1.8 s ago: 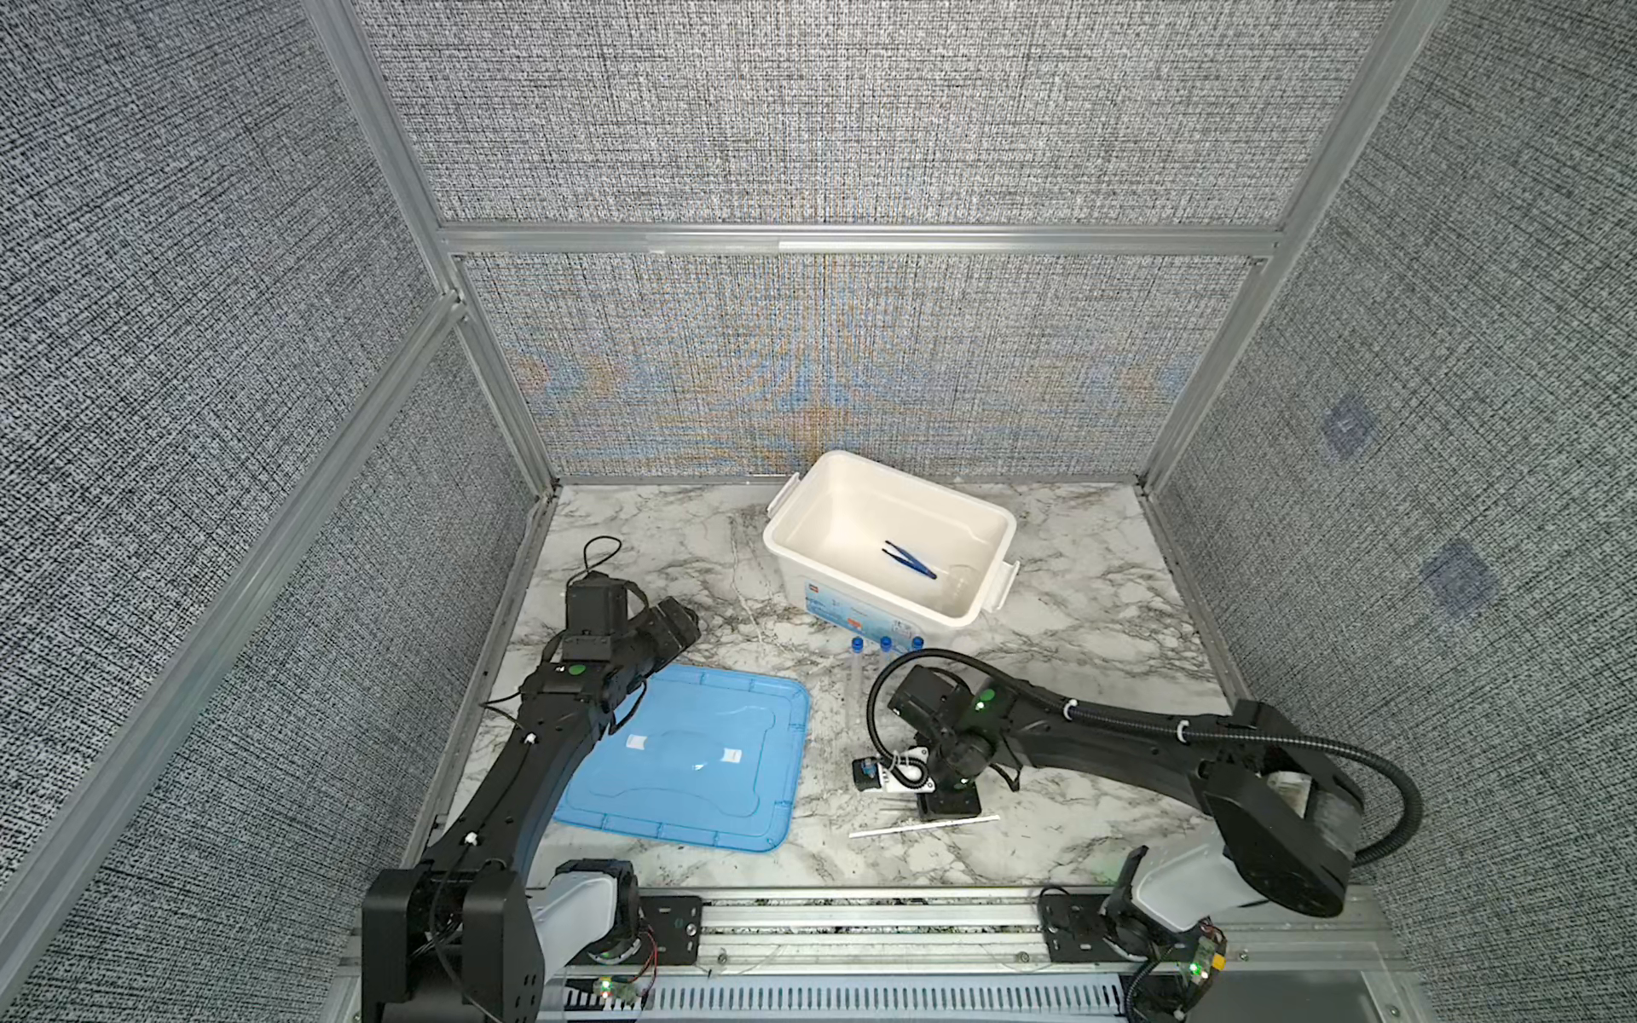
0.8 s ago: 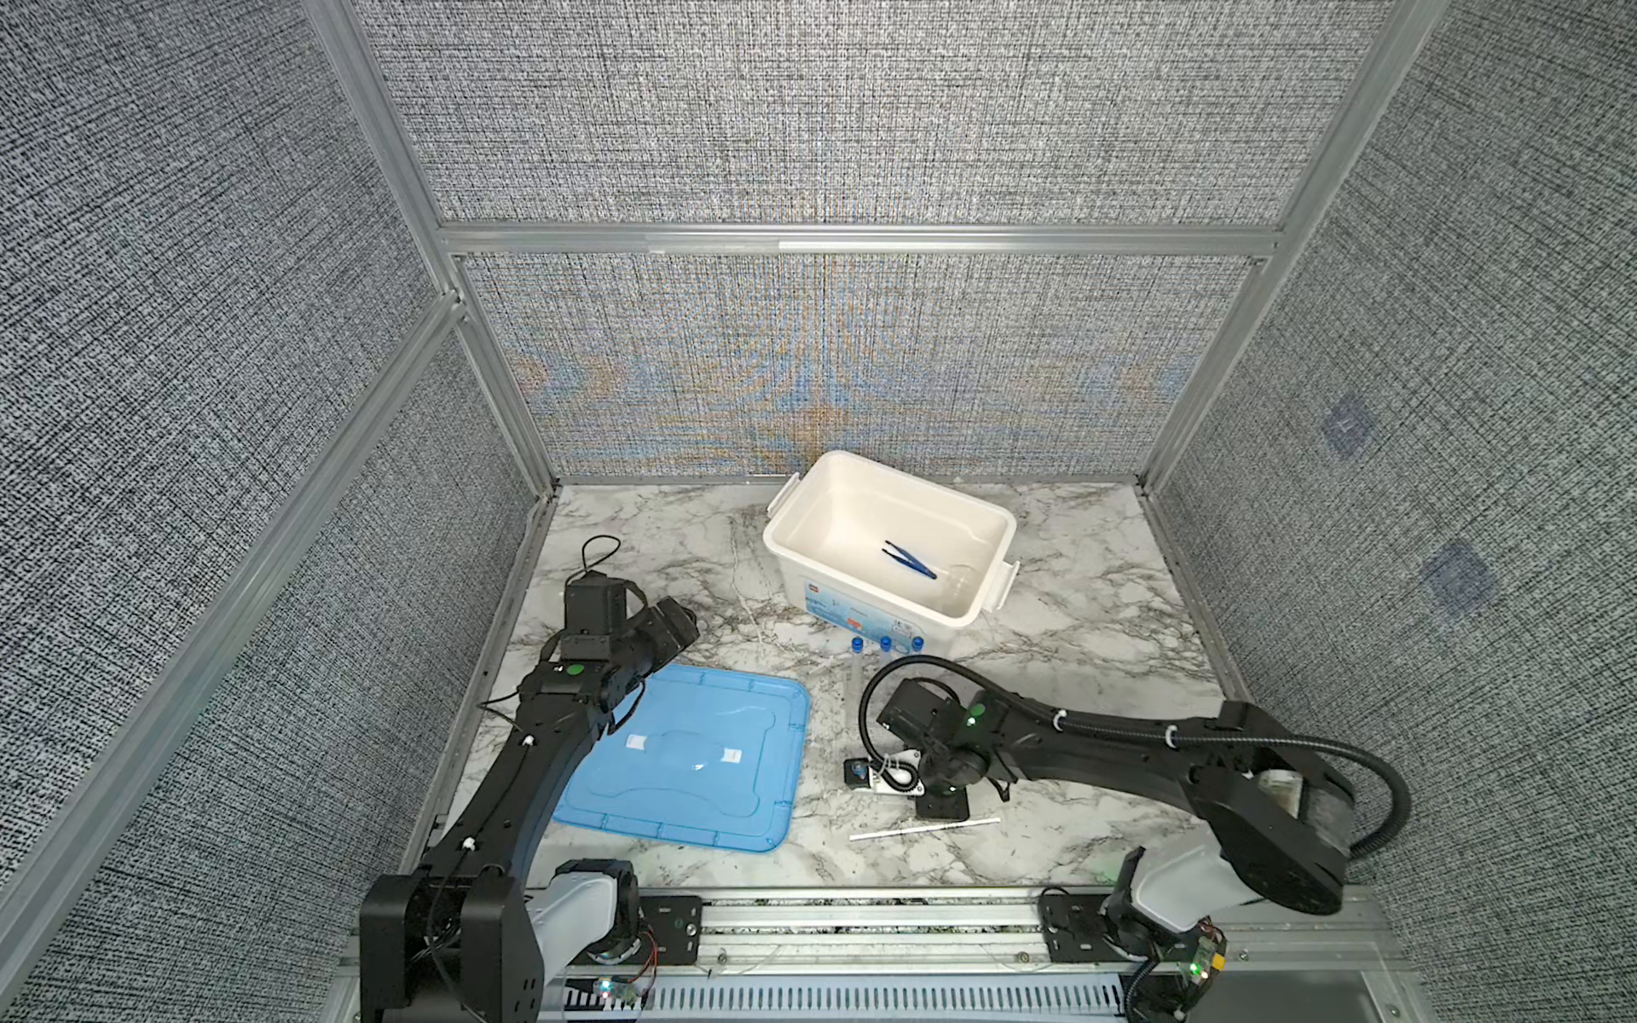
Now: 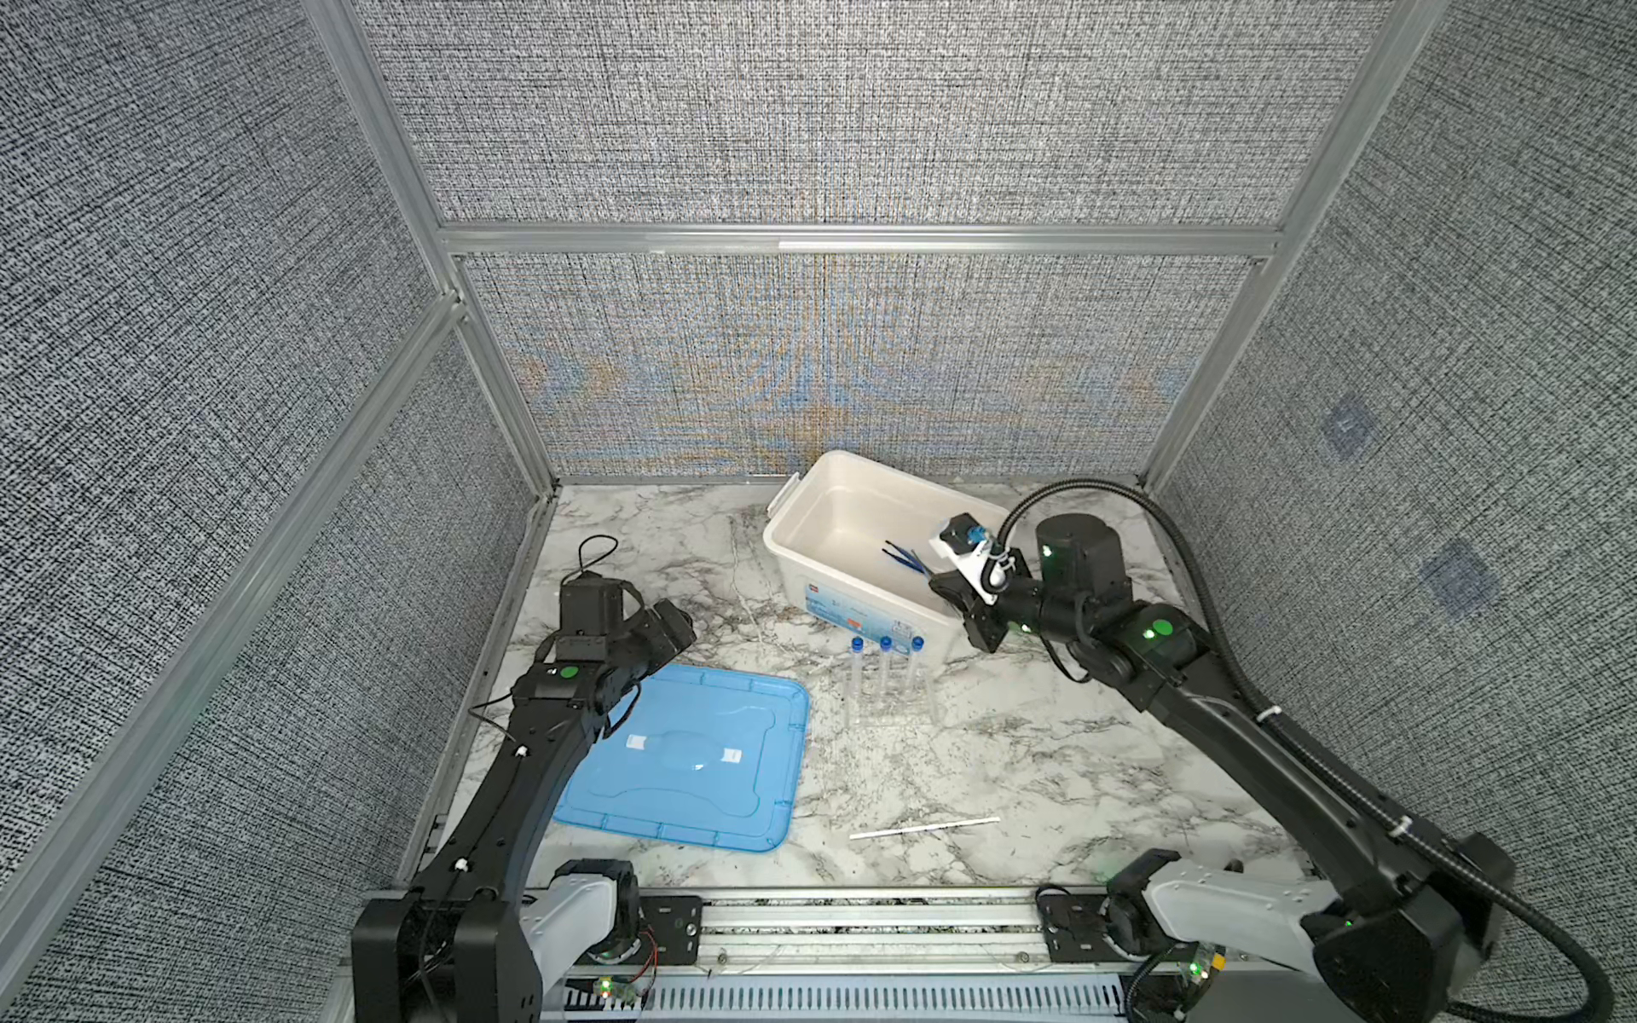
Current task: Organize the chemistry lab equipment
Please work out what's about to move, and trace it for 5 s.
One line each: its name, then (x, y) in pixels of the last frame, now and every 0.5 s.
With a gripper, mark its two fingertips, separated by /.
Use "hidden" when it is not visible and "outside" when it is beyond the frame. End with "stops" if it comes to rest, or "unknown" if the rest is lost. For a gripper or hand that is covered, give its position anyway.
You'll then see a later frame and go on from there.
thin metal spatula: (949, 586) (919, 522) (899, 564) (885, 586) stops
robot's left gripper: (643, 655)/(689, 619) (648, 660)/(692, 623) (648, 659)/(691, 620) (644, 669)/(687, 631) (638, 657)/(681, 621) (652, 662)/(694, 626) (695, 707)/(735, 676) (741, 740)/(787, 720) (775, 765)/(821, 772) (794, 752)/(831, 796) (849, 800)/(863, 864)
robot's right gripper: (932, 584)/(932, 583) (916, 518)/(916, 517) (900, 562)/(900, 562) (886, 571)/(892, 563) (888, 525)/(899, 513) (927, 523)/(942, 508) (937, 733)/(935, 701) (1002, 828)/(995, 801) (1006, 836)/(1000, 815) (997, 822)/(996, 816) (992, 828)/(991, 825)

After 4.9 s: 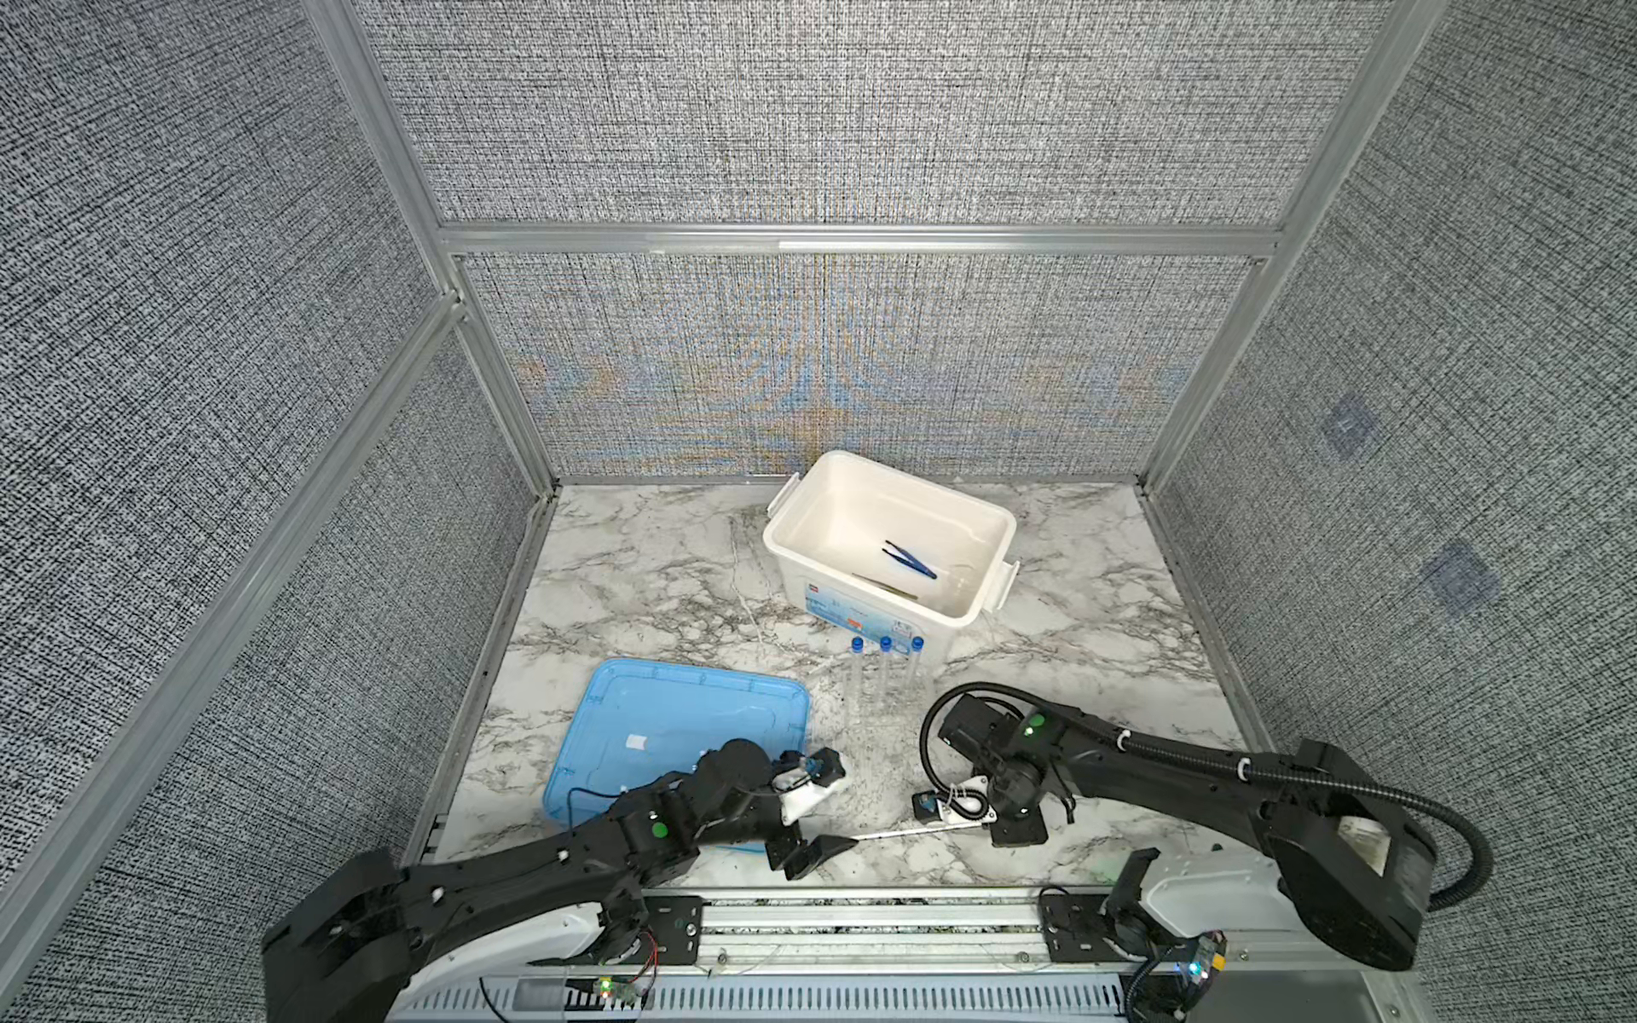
white stirring rod: (923, 829) (921, 829) (921, 829) (919, 825) (916, 818) (916, 813) (907, 803) (907, 797) stops
robot's left gripper: (834, 781)/(854, 842) (859, 804)/(869, 853) (860, 813)/(869, 854) (881, 816)/(887, 842) (881, 814)/(887, 838) (861, 809)/(865, 826) (859, 814)/(861, 822) (856, 806)/(858, 814) (866, 803)/(868, 810) stops
robot's right gripper: (994, 828)/(993, 823) (994, 832)/(990, 809) (1001, 784)/(1004, 750) (1036, 658)/(1062, 634) (1044, 636)/(1073, 613) (1043, 637)/(1072, 614) (1069, 628)/(1104, 613) (1009, 742)/(1034, 756) (968, 773)/(985, 792) (934, 790)/(949, 817) (929, 781)/(942, 807)

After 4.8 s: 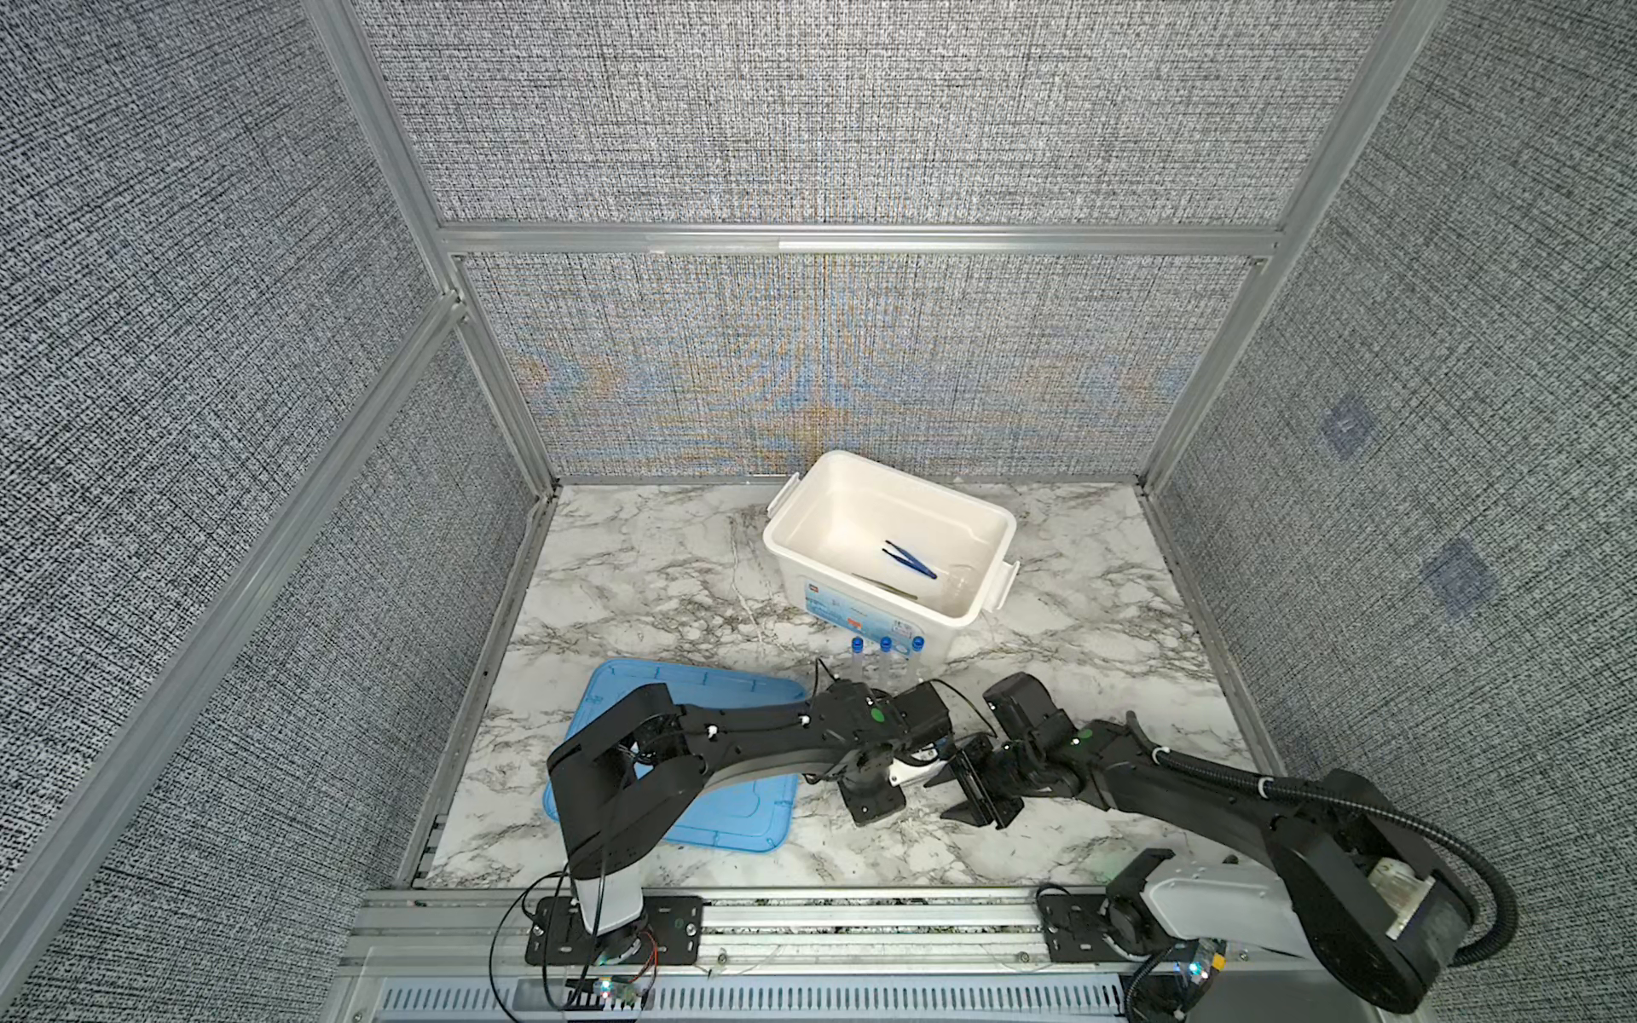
white stirring rod: (913, 788) (917, 791) (918, 788) (922, 784) (938, 778) (988, 731) (1003, 564) (930, 500) (874, 538) (869, 574) hidden
robot's left gripper: (870, 797)/(872, 804) (874, 808)/(876, 813) (884, 797)/(886, 803) (894, 797)/(896, 802) (894, 790)/(902, 808) (905, 726)/(925, 761) (792, 602)/(857, 637) (646, 638)/(716, 617) (616, 727)/(666, 672) (600, 808)/(640, 737) (609, 835)/(639, 769)
robot's right gripper: (926, 784)/(940, 811) (942, 758)/(952, 784) (942, 777)/(954, 802) (938, 778)/(943, 789) (955, 776)/(957, 779) (1021, 705)/(1022, 705) (1014, 539)/(1015, 539) (916, 482)/(917, 481) (863, 552)/(863, 552) (854, 576)/(855, 575) (857, 590)/(863, 583)

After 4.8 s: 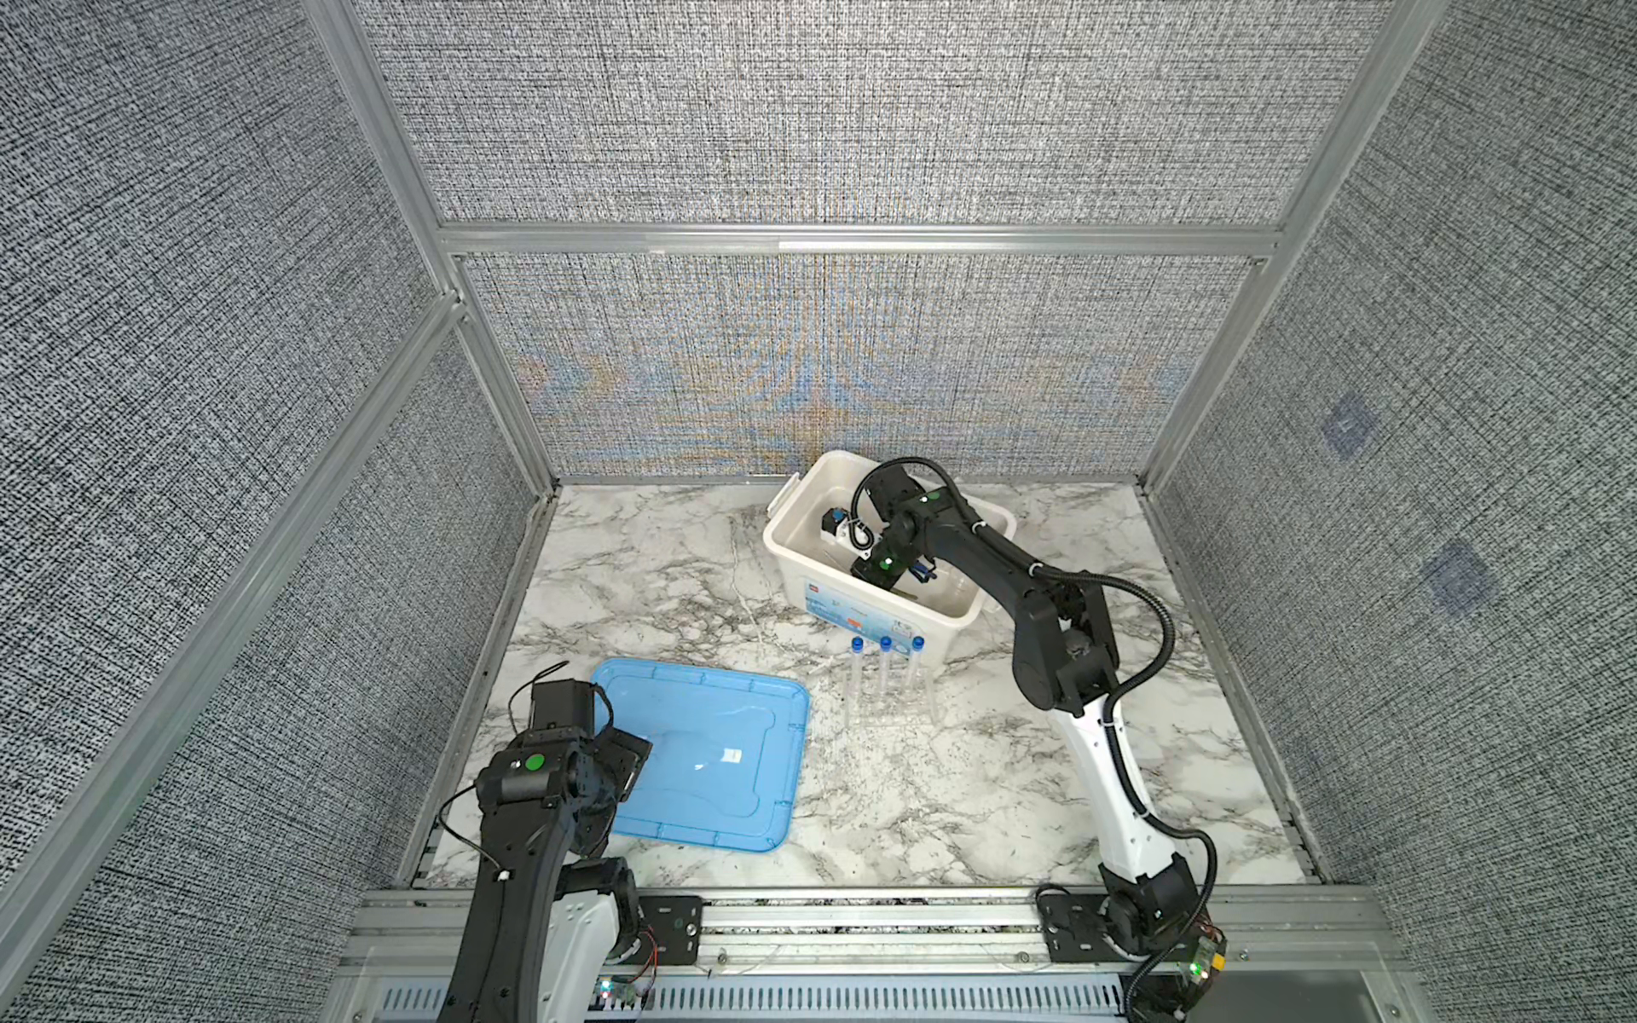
blue plastic lid: (683, 752) (683, 752) (683, 752) (683, 752) (683, 752) (670, 726) (661, 704) (672, 707) (677, 708) (673, 706) (661, 691)
robot's left gripper: (605, 830)/(638, 760) (611, 834)/(637, 773) (608, 842)/(626, 790) (621, 855)/(637, 813) (638, 845)/(641, 836) (623, 799)/(623, 796) (600, 772)/(601, 770) (615, 771)/(616, 769) (624, 777)/(625, 775) (628, 776)/(629, 773) (602, 770)/(620, 690)
robot's right gripper: (856, 587)/(859, 584) (858, 582)/(867, 571) (885, 547)/(898, 536) (907, 535)/(922, 522) (917, 531)/(934, 516) (918, 523)/(939, 507) (839, 592)/(856, 546) (729, 816)/(715, 757) (729, 789)/(721, 745) (739, 744)/(736, 728) (721, 715)/(721, 702)

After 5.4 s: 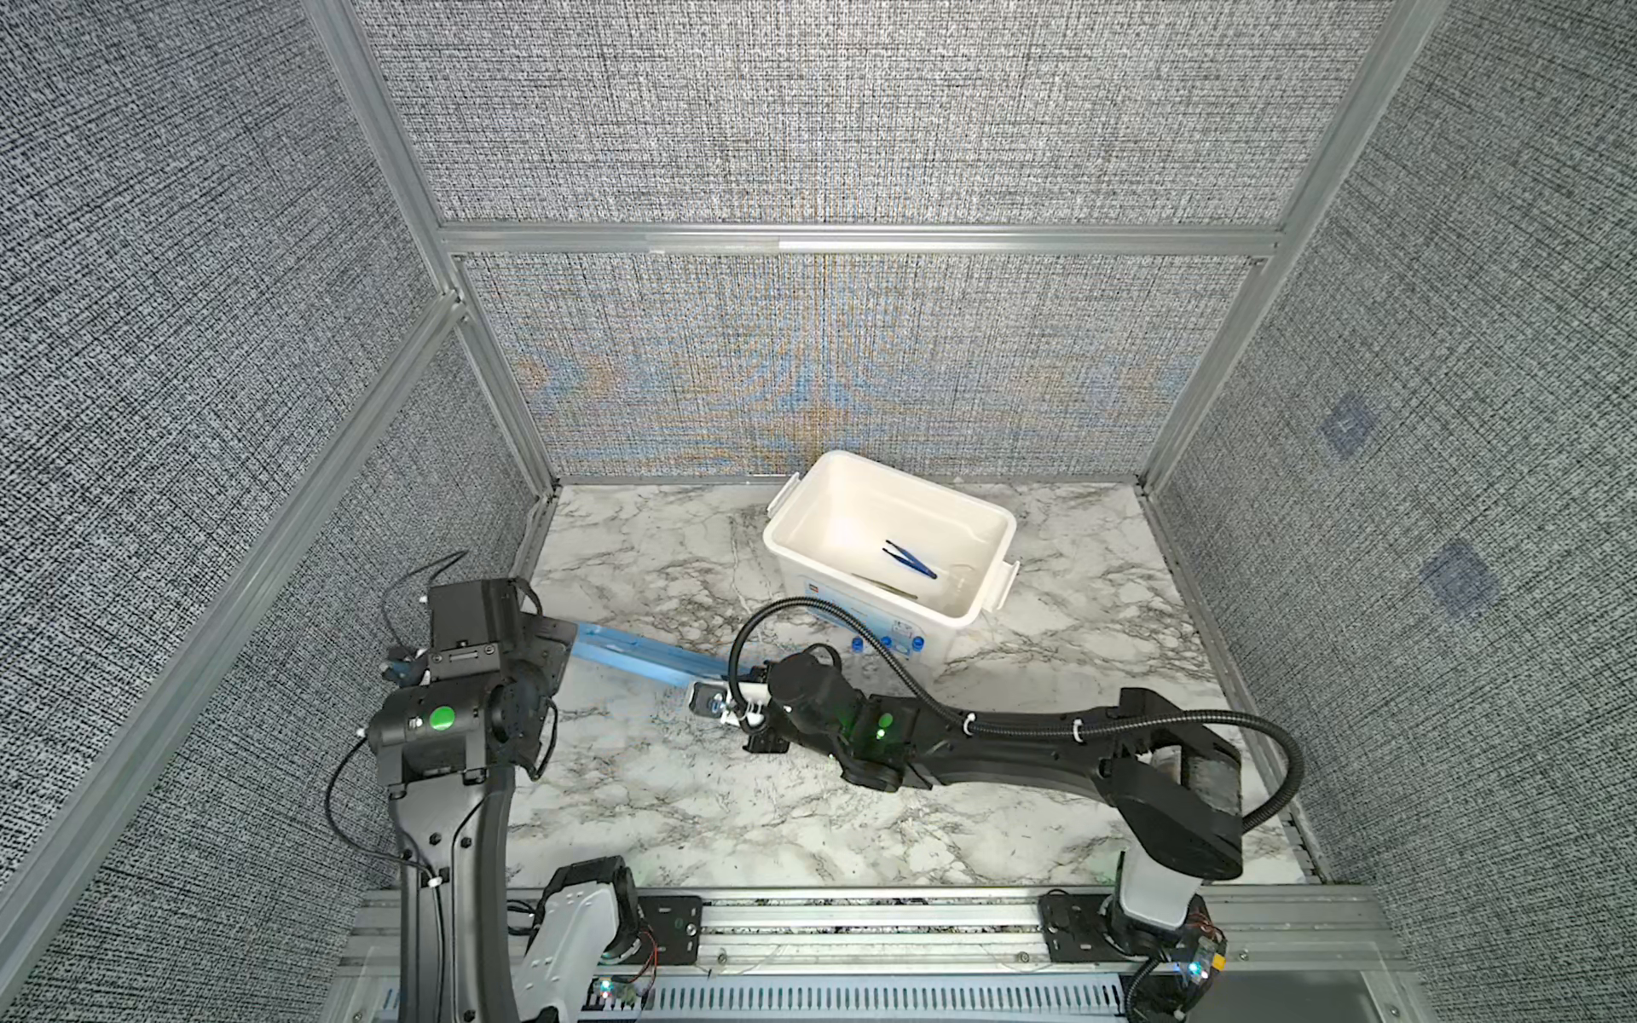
blue plastic lid: (650, 662) (667, 617) (759, 532) (875, 484) (930, 492) (928, 516) stops
robot's left gripper: (523, 721)/(550, 636) (470, 678)/(522, 603) (534, 572)/(601, 532) (667, 533)/(717, 511) (721, 536)/(767, 511) (760, 544)/(804, 518) (772, 543)/(815, 517) (790, 536)/(832, 512) (802, 527)/(842, 504) (814, 513)/(844, 493) (823, 511)/(846, 491)
robot's right gripper: (722, 690)/(725, 678) (727, 655)/(732, 644) (831, 532)/(835, 527) (980, 482)/(980, 487) (1011, 493)/(1009, 499) (1003, 508)/(1002, 518) (1009, 509)/(1009, 525) (1011, 529)/(1017, 545) stops

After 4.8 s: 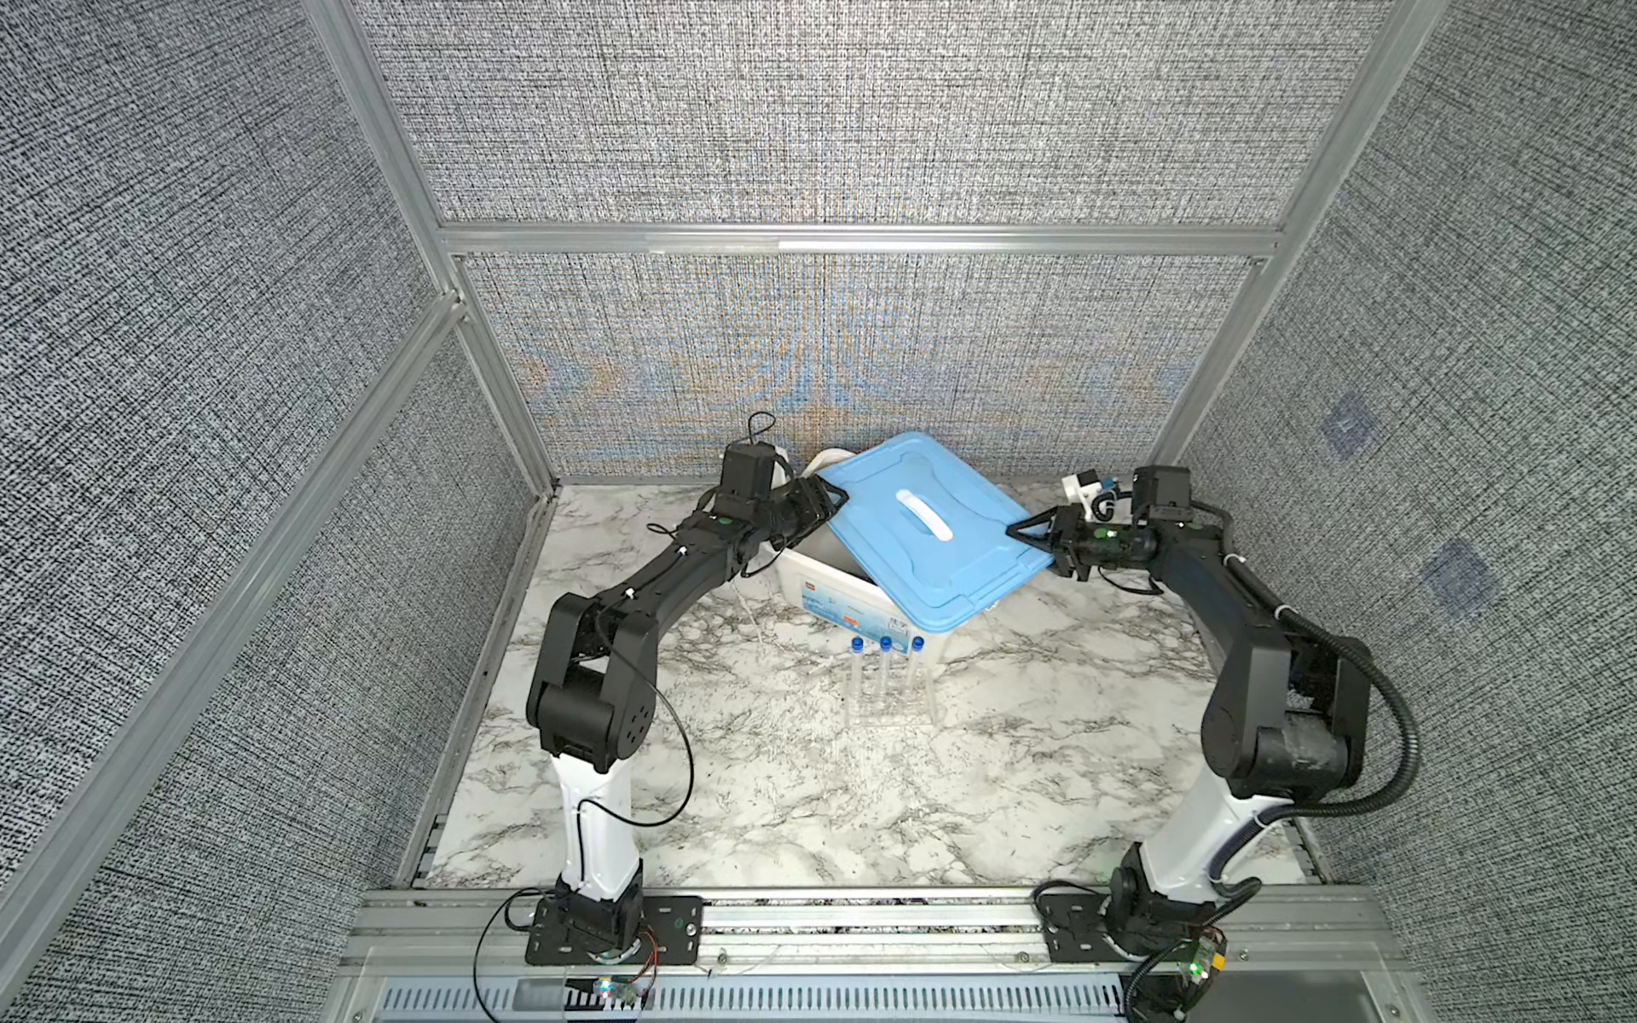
blue plastic lid: (929, 527) (929, 525) (911, 518) (904, 517) (900, 517) (900, 519) (900, 519) (905, 519) (904, 519) (896, 522) (893, 527)
robot's left gripper: (819, 516)/(846, 494) (826, 506)/(842, 491) (817, 519)/(833, 504) (815, 532)/(828, 520) (806, 524)/(824, 511) (751, 504)/(785, 487) (763, 486)/(798, 473) (766, 494)/(802, 485) (768, 499)/(804, 490) (761, 501)/(799, 489) (755, 516)/(792, 504)
robot's right gripper: (1008, 532)/(1015, 545) (1011, 529)/(1019, 543) (994, 512)/(1003, 525) (984, 510)/(995, 522) (987, 513)/(1004, 526) (1003, 524)/(1028, 533) (959, 510)/(985, 506) (894, 506)/(915, 496) (894, 517)/(908, 507) (891, 517)/(896, 511) (895, 527)/(899, 520)

